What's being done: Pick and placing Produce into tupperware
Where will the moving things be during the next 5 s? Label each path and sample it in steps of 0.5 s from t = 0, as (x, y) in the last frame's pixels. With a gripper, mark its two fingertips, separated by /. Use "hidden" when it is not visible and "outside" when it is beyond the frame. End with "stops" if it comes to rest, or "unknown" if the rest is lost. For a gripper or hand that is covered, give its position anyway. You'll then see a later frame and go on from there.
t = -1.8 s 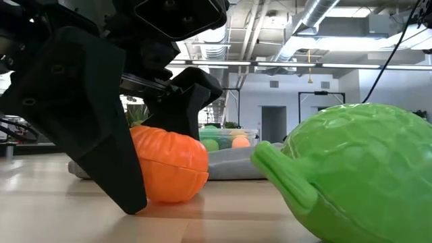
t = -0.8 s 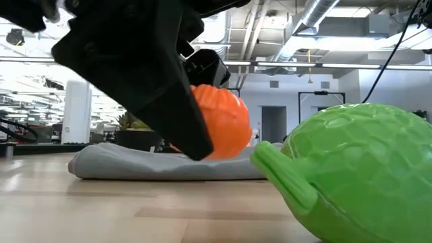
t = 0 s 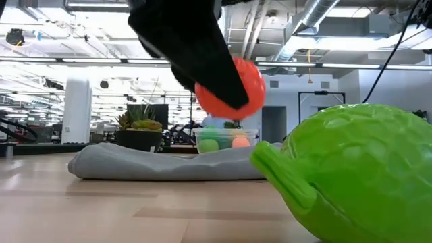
orange toy pumpkin: (230, 88) (218, 53) (211, 62) (212, 75) (220, 82) (224, 83) (225, 87) (222, 99) (219, 111) (215, 118) (213, 122)
robot's left gripper: (243, 120)/(242, 108) (226, 75)/(230, 66) (209, 74)/(214, 73) (214, 86)/(221, 91) (221, 88)/(228, 93) (225, 90)/(232, 92) (226, 95)/(233, 93) (226, 113)/(234, 109) (221, 118)/(230, 115) (213, 126)/(222, 124) (212, 127)/(222, 125)
robot's right gripper: outside outside outside outside outside/(429, 14) outside/(419, 19) outside/(397, 29) (391, 4)/(386, 36) (382, 11)/(380, 40) (372, 22)/(374, 48) (372, 22)/(374, 48)

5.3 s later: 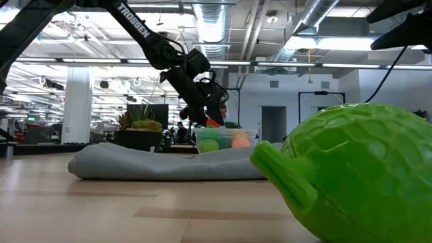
orange toy pumpkin: (213, 122) (213, 122) (213, 122) (213, 125) (213, 126) (217, 131) stops
robot's left gripper: (213, 127)/(223, 124) (213, 127)/(224, 124) (213, 127)/(223, 124) (212, 129)/(222, 127) (216, 132)/(226, 129) (212, 135)/(226, 131) (218, 128)/(232, 122) (222, 113)/(236, 104) (223, 100)/(234, 82) (237, 86)/(246, 67) (235, 35)/(247, 19)
robot's right gripper: (372, 22)/(374, 48) (372, 22)/(374, 47) (372, 22)/(374, 47) (372, 23)/(374, 48) (372, 24)/(374, 49) (372, 25)/(374, 50) (374, 26)/(376, 51) (384, 22)/(383, 48) (396, 18)/(391, 46) (413, 10)/(401, 41) (414, 7)/(400, 38)

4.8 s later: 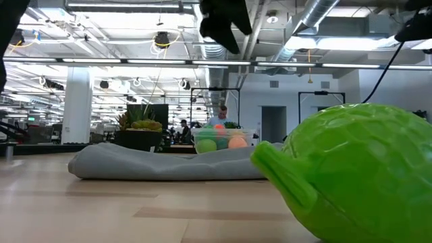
robot's left gripper: (239, 56)/(249, 37) (226, 15)/(240, 3) (199, 1)/outside outside outside outside outside outside (87, 75)/outside (74, 47)/outside (75, 10)/outside
robot's right gripper: (415, 7)/(402, 39) (414, 8)/(400, 38) (415, 8)/(399, 37) outside/(393, 28) outside/(400, 18) outside/(410, 9) outside/(418, 3) outside outside outside outside

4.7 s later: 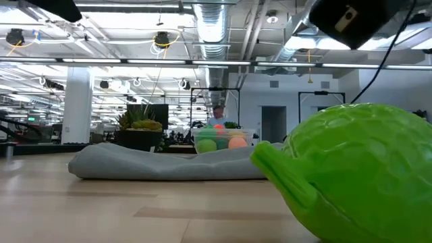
green toy melon: (359, 177) (359, 177) (359, 177) (359, 177) (359, 177) (359, 177) (341, 170) (302, 173) (313, 174) (331, 175) (341, 175)
robot's left gripper: (82, 21)/outside (67, 7)/outside outside outside outside outside outside outside outside outside outside
robot's right gripper: outside outside/(349, 7) outside/(364, 8) outside outside outside/(267, 46) outside/(386, 105) outside/(337, 118) outside/(314, 91) outside/(305, 82) (399, 24)/(290, 94)

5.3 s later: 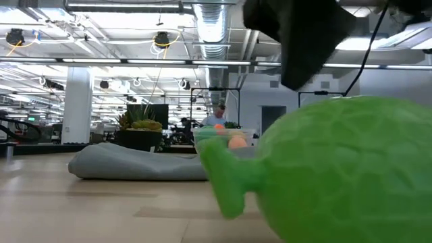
robot's right gripper: outside/(308, 80) outside/(319, 72) outside/(327, 44) outside/(306, 61) outside/(300, 94) outside/(309, 72) outside/(273, 88) outside/(292, 105) outside/(287, 104) outside/(309, 171) outside/(306, 172)

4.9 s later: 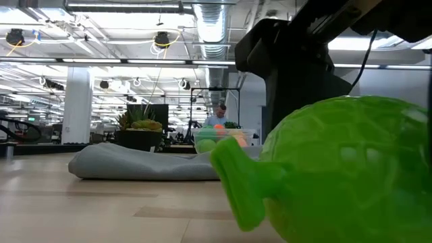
green toy melon: (350, 175) (337, 175) (339, 174) (339, 173) (341, 172) (342, 170) (354, 167) (361, 155) (335, 115) (307, 67) (284, 25)
robot's right gripper: outside/(309, 173) outside/(285, 169) outside/(300, 176) outside/(316, 213) outside/(313, 214) outside/(330, 220) outside/(343, 215) (404, 209)/(349, 189) (359, 159)/(326, 153) (309, 92)/(298, 96) (256, 15)/(263, 27)

